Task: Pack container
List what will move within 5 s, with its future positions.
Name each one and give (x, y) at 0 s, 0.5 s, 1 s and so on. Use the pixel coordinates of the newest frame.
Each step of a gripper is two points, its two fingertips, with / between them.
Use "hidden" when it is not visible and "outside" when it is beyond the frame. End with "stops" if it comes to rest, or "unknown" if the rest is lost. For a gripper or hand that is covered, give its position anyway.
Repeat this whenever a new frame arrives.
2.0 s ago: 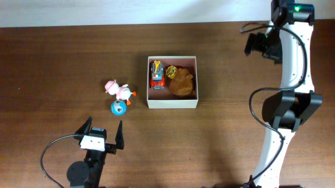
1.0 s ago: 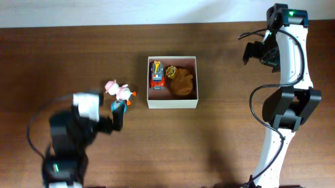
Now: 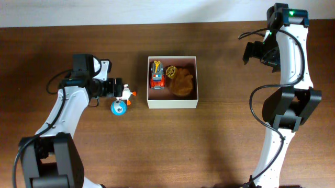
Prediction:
pink and white toy duck: (120, 91) (120, 91) (119, 91) (118, 90) (123, 63) (166, 86) (168, 86) (164, 91) (163, 94) stops
robot's left gripper: (102, 88)/(123, 88) (98, 83)/(119, 83) (109, 86)/(110, 86) (109, 86)/(109, 86) (111, 54)/(111, 54) (156, 75)/(156, 75) (158, 78)/(158, 78) (156, 81)/(158, 81) (150, 80)/(168, 75) (109, 87)/(135, 82) (104, 106)/(129, 102)

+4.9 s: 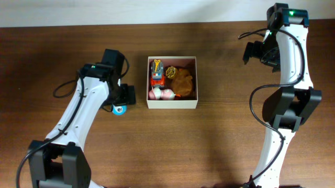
blue toy ball: (119, 108) (119, 108) (119, 108) (122, 107) (127, 95) (150, 77) (164, 80) (167, 83) (167, 84) (167, 85) (169, 90)
brown plush animal: (182, 83) (182, 83) (182, 83) (182, 83) (182, 83) (182, 83) (182, 83) (183, 83) (183, 83) (183, 83) (186, 88)
robot's left gripper: (105, 105)/(131, 101) (109, 105)/(133, 102) (112, 108)/(135, 105) (118, 108)/(128, 107) (123, 95)/(134, 94) (149, 72)/(159, 74) (156, 77)/(173, 85) (155, 76)/(175, 84) (165, 79)/(168, 80) (164, 80)/(167, 81) (172, 84)/(175, 85)

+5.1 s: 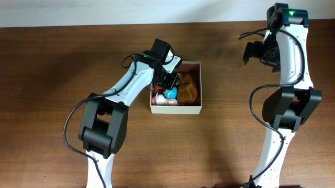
robot's left gripper: (172, 84)/(175, 85) (174, 66)/(178, 67) (163, 64)/(167, 66) (162, 71)/(166, 72) (163, 70)/(166, 72) (153, 60)/(160, 62) (123, 57)/(151, 58) (72, 63)/(103, 58) (28, 49)/(65, 41) (63, 92)/(96, 92) (91, 113)/(119, 118)

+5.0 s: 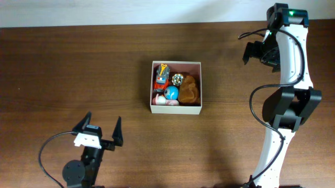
robot's right gripper: (246, 63)/(270, 70) (246, 63)/(270, 70) (246, 63)/(270, 70) (245, 63)/(269, 69) (239, 42)/(274, 44) (294, 51)/outside (249, 95)/(280, 92) (237, 109)/(264, 105) (229, 116)/(254, 113) stops

